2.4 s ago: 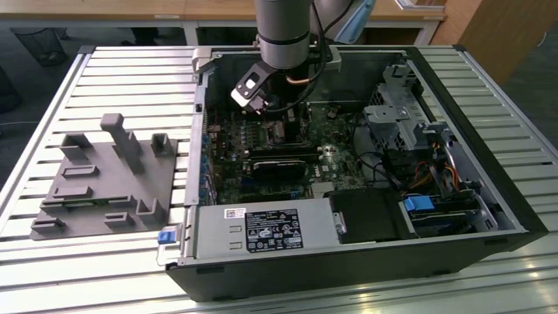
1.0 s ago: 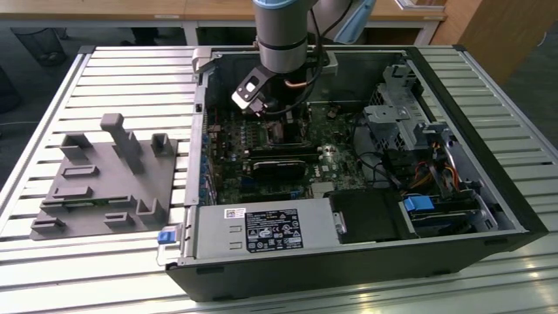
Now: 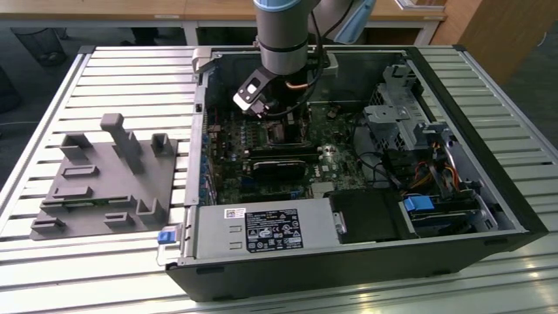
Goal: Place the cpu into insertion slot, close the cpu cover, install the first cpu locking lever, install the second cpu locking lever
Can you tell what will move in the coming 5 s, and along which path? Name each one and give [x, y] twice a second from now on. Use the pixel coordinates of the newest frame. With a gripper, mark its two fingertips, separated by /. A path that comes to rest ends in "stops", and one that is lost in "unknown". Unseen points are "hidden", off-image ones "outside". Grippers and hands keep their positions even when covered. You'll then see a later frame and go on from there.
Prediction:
gripper: [289, 146]/[287, 130] [289, 146]/[287, 131] [289, 147]/[287, 131] [289, 147]/[287, 131] [289, 147]/[287, 131] [289, 148]/[287, 130] [289, 147]/[287, 129] [290, 145]/[287, 127] [289, 142]/[287, 127] [288, 138]/[287, 131] [287, 135]/[287, 134]

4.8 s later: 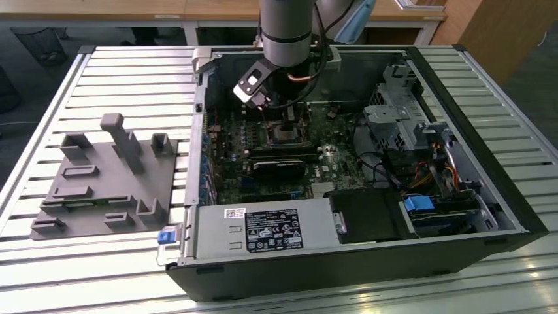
gripper: [287, 136]/[287, 133] [287, 134]/[287, 134] [287, 133]/[287, 133] [287, 133]/[287, 133] [287, 133]/[287, 133] [287, 132]/[287, 132] [287, 130]/[287, 130] [286, 127]/[286, 127] [286, 124]/[286, 124] [286, 121]/[286, 120] [285, 118]/[285, 117]

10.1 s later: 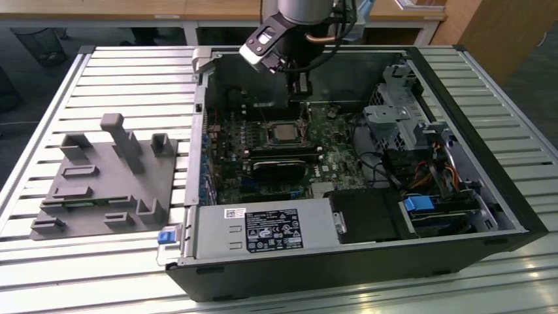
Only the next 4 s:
gripper: [292, 114]/[292, 114] [294, 114]/[294, 114] [295, 115]/[295, 114] [296, 115]/[296, 115] [298, 116]/[298, 116] [301, 117]/[301, 116] [301, 116]/[301, 116] stops

